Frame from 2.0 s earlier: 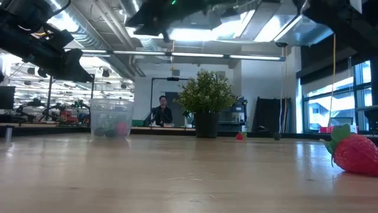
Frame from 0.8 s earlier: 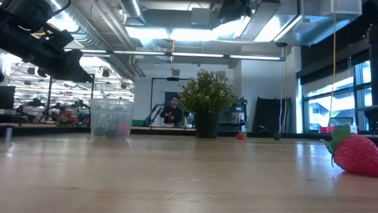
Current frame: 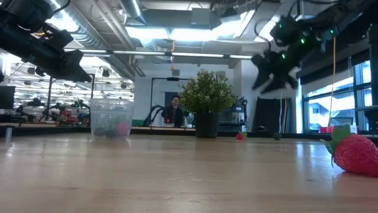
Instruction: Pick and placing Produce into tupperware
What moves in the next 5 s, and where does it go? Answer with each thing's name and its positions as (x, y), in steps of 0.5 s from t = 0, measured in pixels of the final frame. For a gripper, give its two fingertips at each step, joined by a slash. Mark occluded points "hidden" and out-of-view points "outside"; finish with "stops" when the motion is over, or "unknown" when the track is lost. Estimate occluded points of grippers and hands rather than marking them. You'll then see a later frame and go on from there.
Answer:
robot's right gripper: (251, 90)/(259, 94) (261, 102)/(271, 107) (262, 103)/(272, 108) (262, 103)/(271, 108) (261, 103)/(271, 108) (264, 106)/(273, 111) (263, 107)/(275, 112) (269, 114)/(287, 119) (264, 130)/(281, 134) (264, 138)/(280, 140) (269, 142)/(282, 143)

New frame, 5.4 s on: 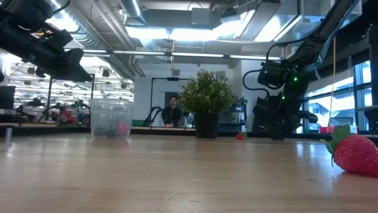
dark blackberry: (277, 136) (254, 85) (231, 34) hidden (122, 65) (116, 93) (120, 104) (118, 111) (112, 125) stops
robot's right gripper: (275, 144)/(281, 144) (265, 126)/(271, 128) (226, 40)/(230, 44) outside (121, 48)/(125, 53) (112, 99)/(117, 101) (118, 101)/(123, 104) (114, 100)/(122, 104) (127, 46)/(134, 55) (190, 25)/(195, 33) (219, 15)/(225, 21)

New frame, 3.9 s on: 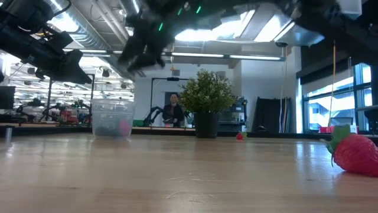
robot's right gripper: (118, 64)/(127, 72) (178, 26)/(184, 34) (213, 15)/(219, 21) (234, 36)/(240, 42) (243, 97)/(251, 99) (242, 117)/(251, 117) (241, 127)/(249, 126) (242, 129)/(251, 128) (241, 129)/(250, 128) (242, 129)/(251, 128) (238, 135)/(247, 134)

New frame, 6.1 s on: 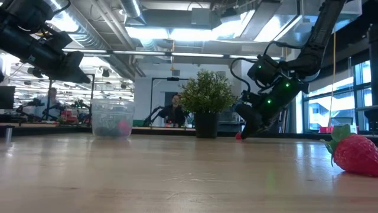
robot's right gripper: (241, 138)/(241, 138) (240, 135)/(240, 135) (241, 138)/(243, 138) (243, 140)/(247, 140) (241, 138)/(248, 137) (242, 137)/(250, 135) (241, 131)/(248, 130) (242, 130)/(248, 129) stops

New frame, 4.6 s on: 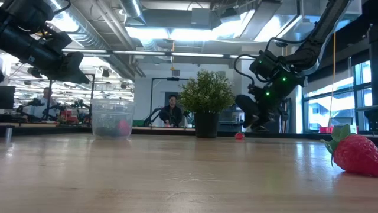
small red strawberry: (240, 135) (240, 135) (240, 135) (240, 135) (240, 135) (238, 135) (211, 98) (155, 52) (133, 76) (120, 111) (117, 116)
robot's right gripper: (243, 128)/(250, 129) (241, 127)/(248, 130) (240, 127)/(248, 130) (240, 128)/(248, 131) (243, 129)/(245, 130) (241, 130)/(241, 130) (213, 90)/(213, 90) (162, 27)/(162, 27) (120, 72)/(120, 72) (121, 99)/(121, 99) (115, 93)/(120, 97)

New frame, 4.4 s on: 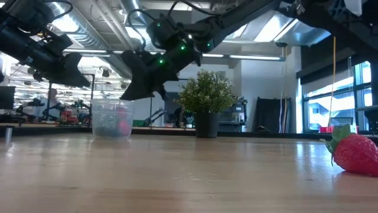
small red strawberry: (121, 110) (118, 115) (114, 119) (110, 124) stops
large red strawberry: (354, 152) (354, 152) (354, 152) (354, 152) (354, 152) (354, 152) (357, 153) (374, 159) hidden hidden hidden
robot's right gripper: (121, 100)/(121, 100) (118, 96)/(121, 99) (123, 42)/(127, 54) (183, 18)/(187, 32) (267, 47)/(263, 68) (328, 86)/(304, 104) (349, 156)/(327, 161) (366, 163)/(342, 166) outside/(369, 172) outside/(371, 173) outside

